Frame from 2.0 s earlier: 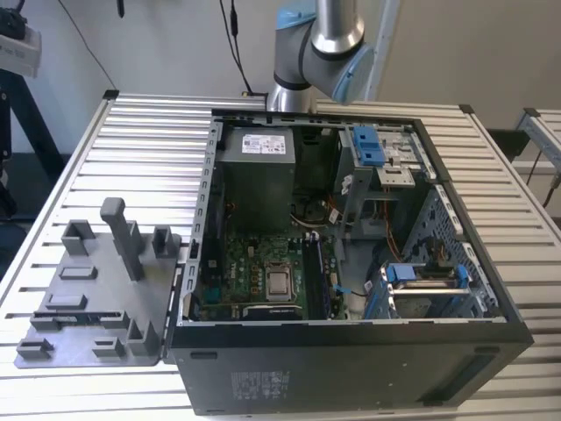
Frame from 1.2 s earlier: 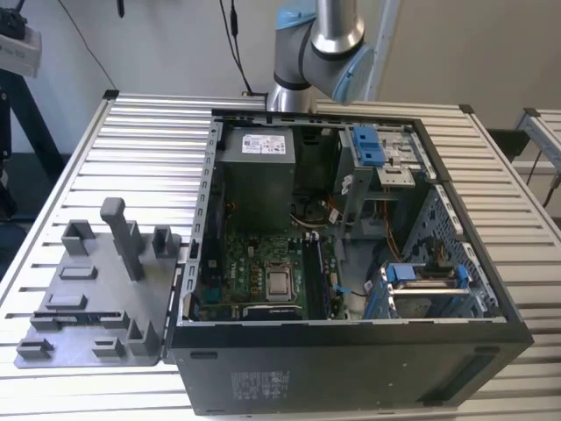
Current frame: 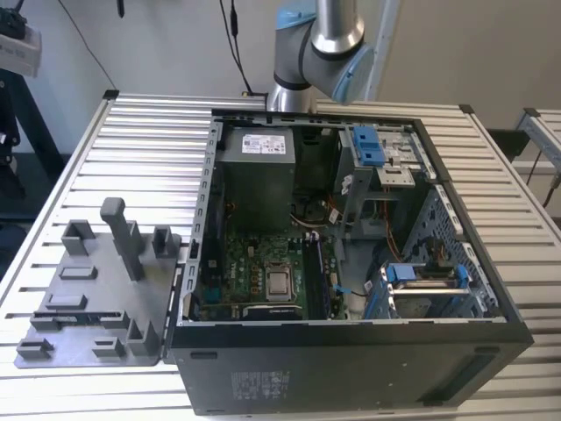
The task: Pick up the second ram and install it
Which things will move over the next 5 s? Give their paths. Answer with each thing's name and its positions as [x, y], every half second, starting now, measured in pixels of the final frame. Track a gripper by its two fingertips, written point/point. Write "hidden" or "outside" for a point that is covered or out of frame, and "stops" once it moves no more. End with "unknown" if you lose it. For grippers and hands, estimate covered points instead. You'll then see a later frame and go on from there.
black two-finger gripper: [20, 196]/[0, 227] [21, 199]/[0, 230] [24, 204]/[1, 235] [26, 210]/[4, 243] [29, 215]/[6, 249] [32, 222]/[9, 255] [35, 229]/[12, 261] [37, 235]/[15, 269] [41, 242]/[21, 274] [45, 246]/[26, 278] [47, 248]/[29, 279]

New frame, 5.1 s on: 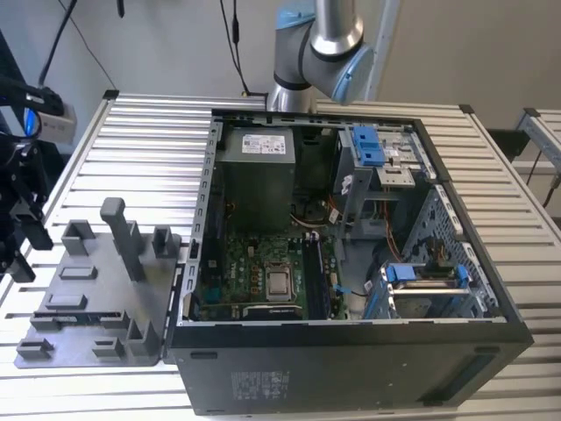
black two-finger gripper: [47, 248]/[30, 280] [48, 249]/[31, 280] [49, 250]/[32, 281] [50, 251]/[33, 283] [52, 254]/[35, 286] [54, 257]/[37, 289] [55, 261]/[39, 293] [57, 264]/[41, 296] [58, 268]/[43, 300] [60, 272]/[45, 303] [60, 272]/[45, 304]

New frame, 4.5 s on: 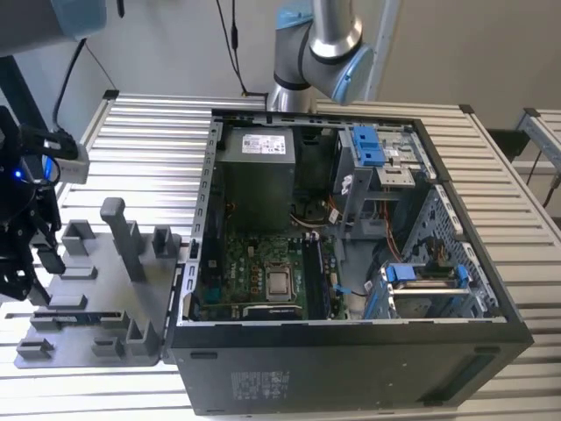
black two-finger gripper: [60, 272]/[45, 303] [60, 272]/[45, 304] [60, 273]/[45, 305] [60, 274]/[46, 305] [61, 275]/[46, 306] [62, 276]/[47, 307] [63, 278]/[49, 309] [65, 282]/[52, 313] [68, 285]/[54, 316] [70, 288]/[56, 319] [72, 291]/[59, 322]

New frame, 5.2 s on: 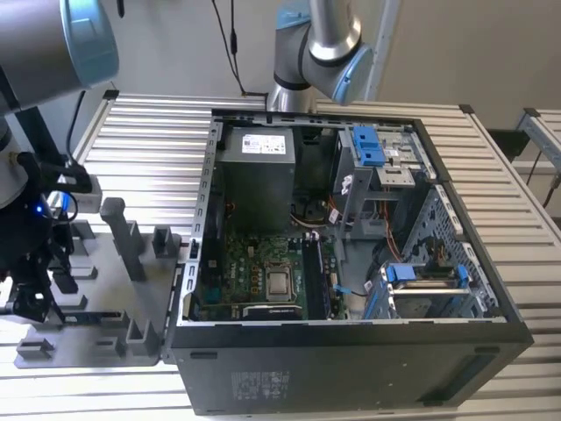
black two-finger gripper: [73, 292]/[60, 323] [75, 294]/[62, 325] [77, 296]/[65, 327] [79, 299]/[67, 328] [80, 301]/[68, 330] [81, 301]/[69, 329] [82, 300]/[70, 329] [82, 303]/[71, 331] stops

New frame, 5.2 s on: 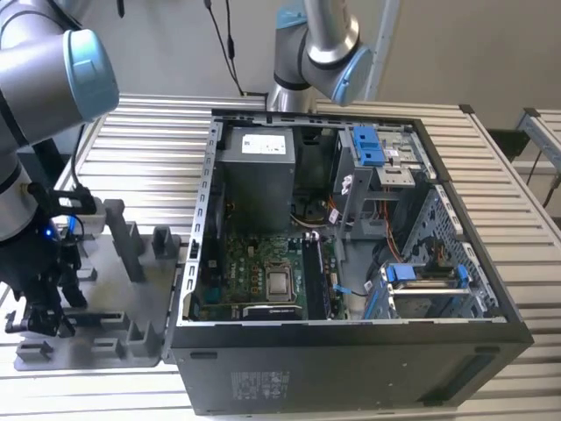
black two-finger gripper: [82, 306]/[70, 335] [81, 304]/[67, 333] [81, 305]/[67, 334] [82, 305]/[67, 335] [80, 308]/[69, 331] [78, 311]/[71, 328] [77, 314]/[72, 324] stops

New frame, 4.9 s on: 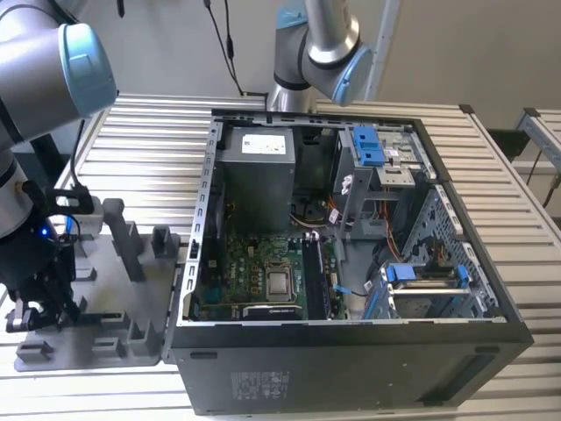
RAM stick: [78, 319] [78, 319] [78, 319] [77, 318] [75, 315] [72, 310] [68, 302] [63, 293] [57, 283] [51, 273] [44, 264]
black two-finger gripper: [75, 318]/[74, 321] [75, 318]/[74, 321] [75, 318]/[74, 321] [74, 316]/[73, 319] [73, 313]/[71, 317] [70, 308]/[67, 312] [64, 301]/[62, 305] [58, 291]/[55, 296] [51, 280]/[47, 285] [44, 270]/[40, 275] [37, 260]/[34, 265]

